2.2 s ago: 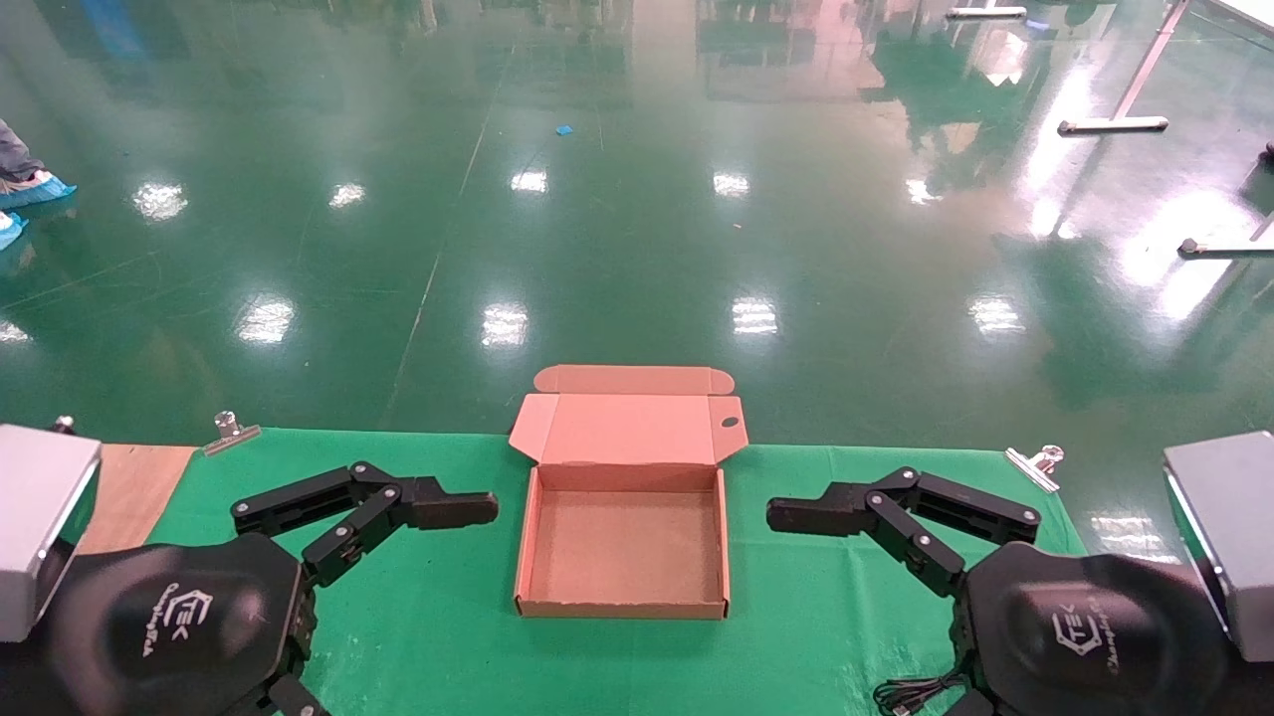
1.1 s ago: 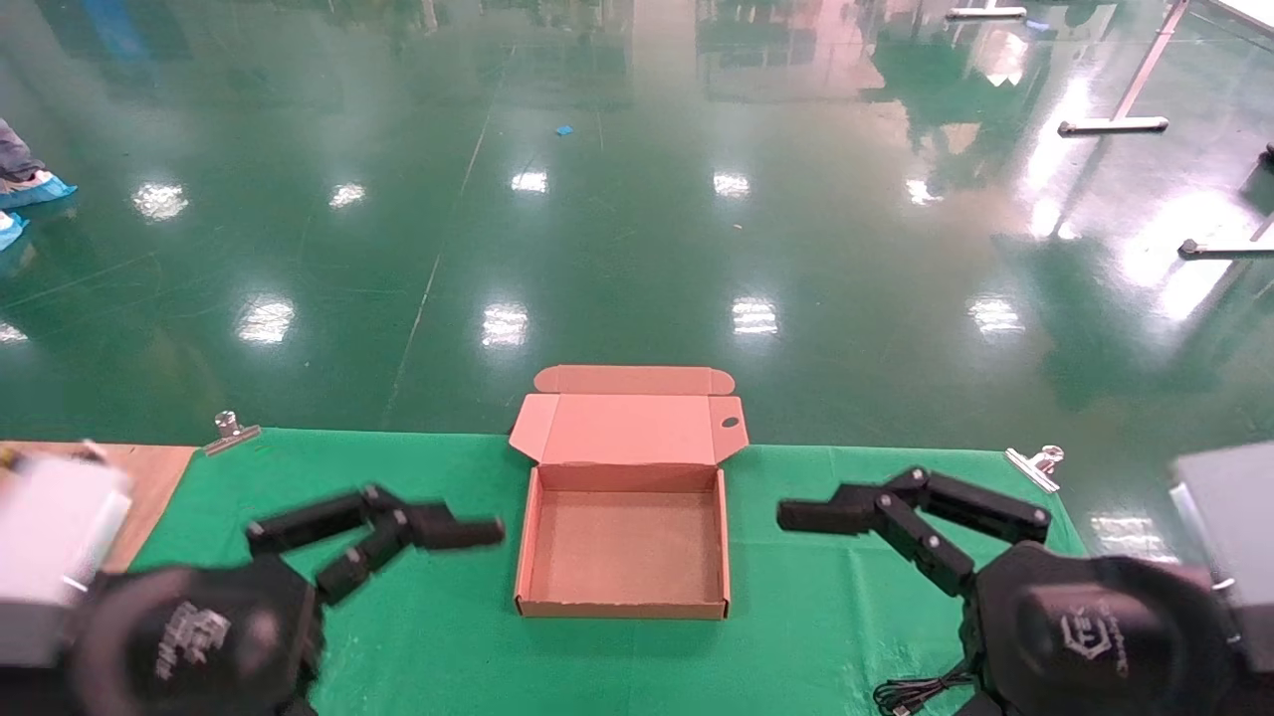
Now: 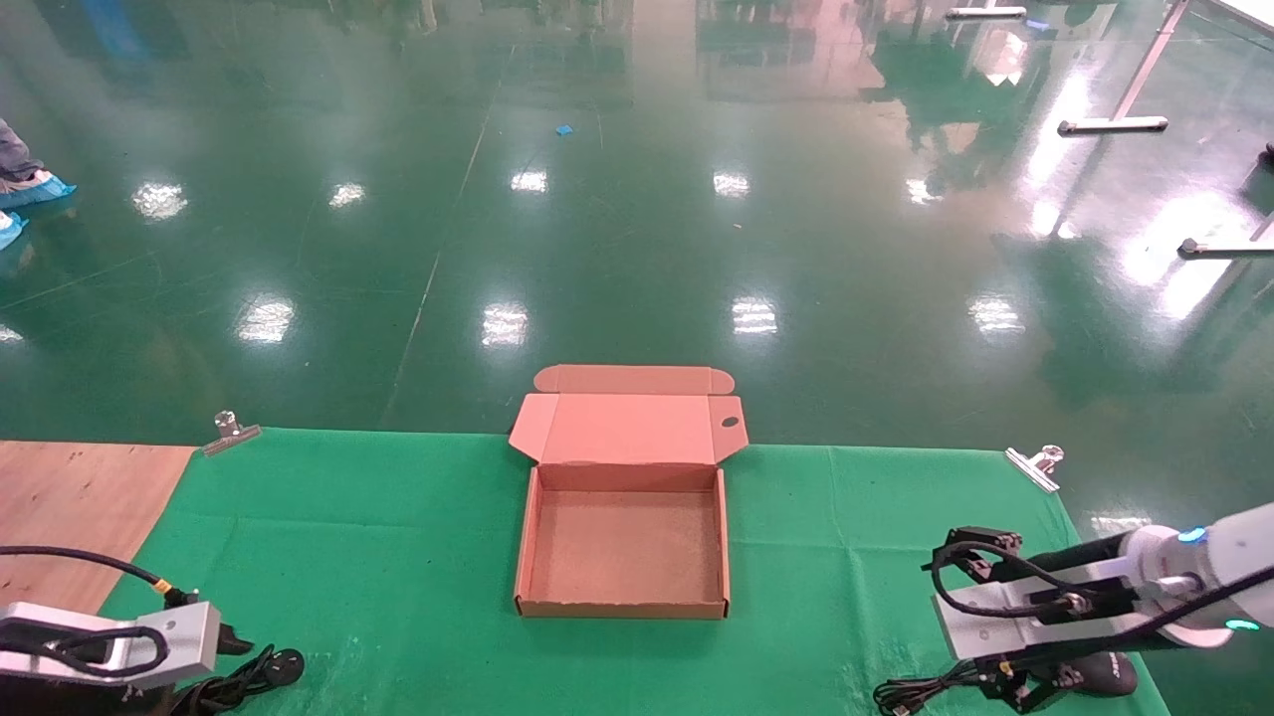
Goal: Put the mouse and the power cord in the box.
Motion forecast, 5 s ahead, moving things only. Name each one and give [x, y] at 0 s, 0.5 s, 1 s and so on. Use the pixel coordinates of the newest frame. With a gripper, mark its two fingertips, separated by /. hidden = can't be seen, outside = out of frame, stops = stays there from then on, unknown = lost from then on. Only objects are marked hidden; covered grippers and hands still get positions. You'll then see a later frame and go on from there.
black bundled power cord: [219, 690] [219, 690] [219, 690] [219, 690] [219, 690] [213, 690] [221, 685] [283, 623] [383, 513] [492, 398] [545, 366]
black wired mouse: [1081, 670] [1081, 670] [1081, 670] [1081, 670] [1081, 670] [1081, 670] [1078, 670] [997, 623] [865, 529] [735, 426] [741, 422]
robot's left gripper: outside/[249, 656] outside/[201, 665] outside/[203, 674] outside/[203, 675] outside/[186, 670] outside/[168, 672] [176, 706]/[177, 685] [246, 645]/[248, 635] [359, 510]/[362, 502] [449, 405]/[452, 397] [520, 366]/[522, 357]
robot's right gripper: [953, 694]/[919, 602] [933, 706]/[895, 621] outside/[908, 652] outside/[923, 669] outside/[922, 674] outside/[921, 693] outside/[923, 706] [907, 622]/[903, 614] [823, 489]/[819, 481] [721, 399]/[717, 391] [705, 380]/[701, 373]

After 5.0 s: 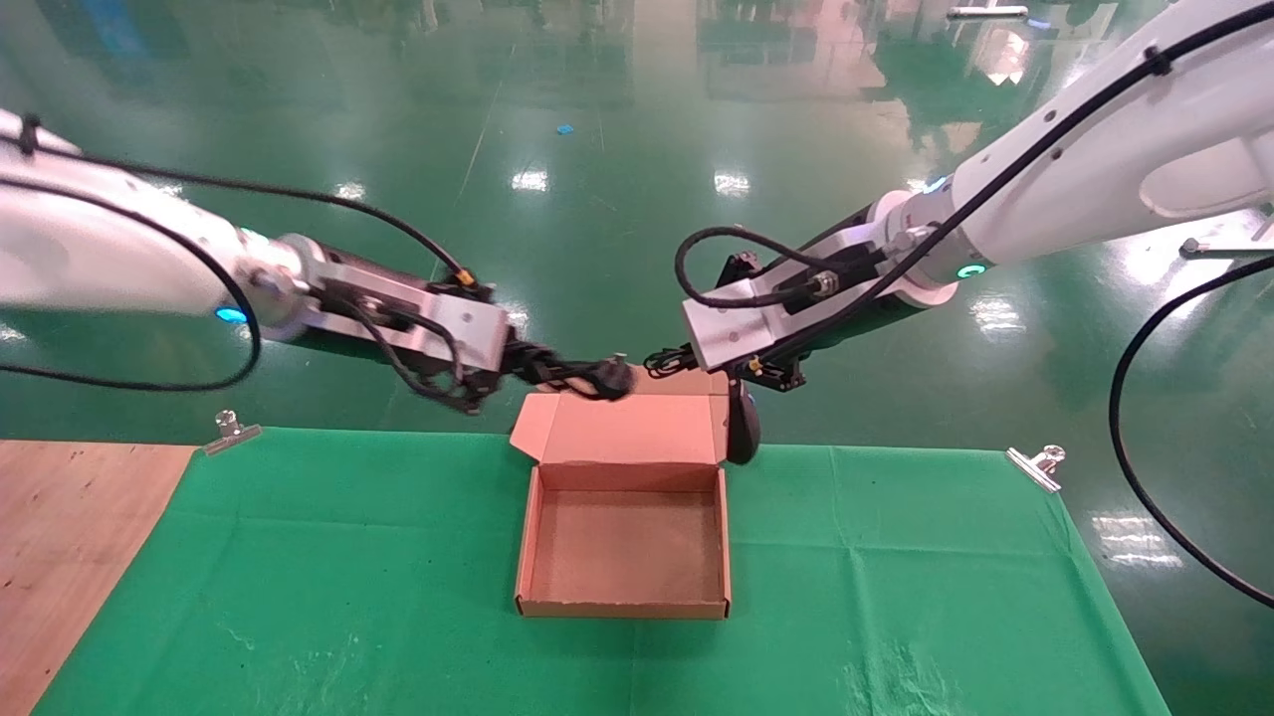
black bundled power cord: [545, 366] [579, 428] [613, 490] [635, 524] [637, 532] [636, 553] stops
black wired mouse: [741, 422] [748, 438] [756, 454] [761, 467] [758, 484] [725, 504] [676, 511] [681, 541] hidden hidden hidden
robot's left gripper: [520, 366]/[522, 357] [575, 422]/[577, 415] [603, 488]/[604, 481] [610, 513]/[611, 506] [615, 520]/[617, 505] [592, 543]/[597, 503] [487, 559]/[485, 485] [426, 558]/[415, 475] [416, 559]/[404, 478] stops
robot's right gripper: [705, 380]/[701, 373] [716, 409]/[713, 401] [734, 440]/[731, 432] [746, 447]/[743, 439] [735, 453]/[732, 445] [691, 458]/[688, 450] [641, 485]/[637, 477] [628, 516]/[625, 509] [625, 525]/[622, 519] [633, 544]/[630, 536] [636, 551]/[628, 528]

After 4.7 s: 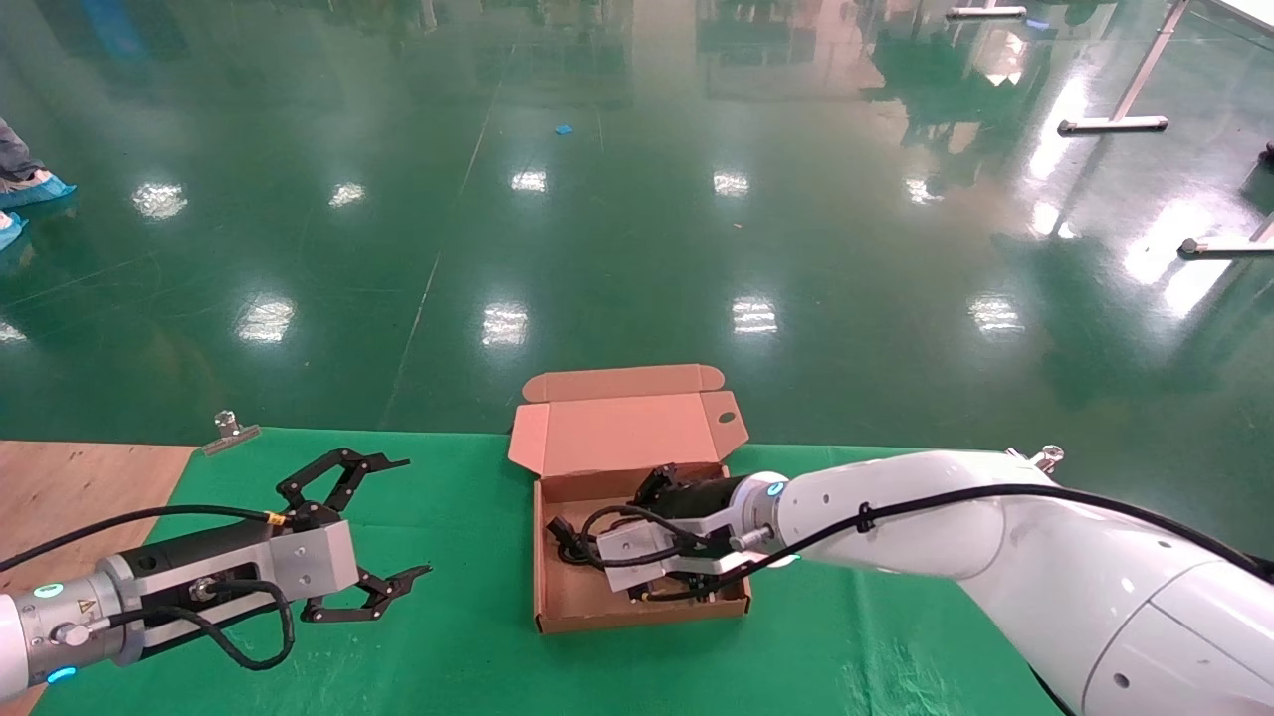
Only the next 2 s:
robot's left gripper: [415, 559]/[403, 478] [420, 558]/[407, 476] [457, 552]/[435, 463] [490, 556]/[463, 454] [502, 591]/[480, 465]
robot's right gripper: [634, 546]/[630, 534] [636, 562]/[626, 528] [620, 623]/[619, 552] [613, 643]/[630, 549] [651, 644]/[676, 532]

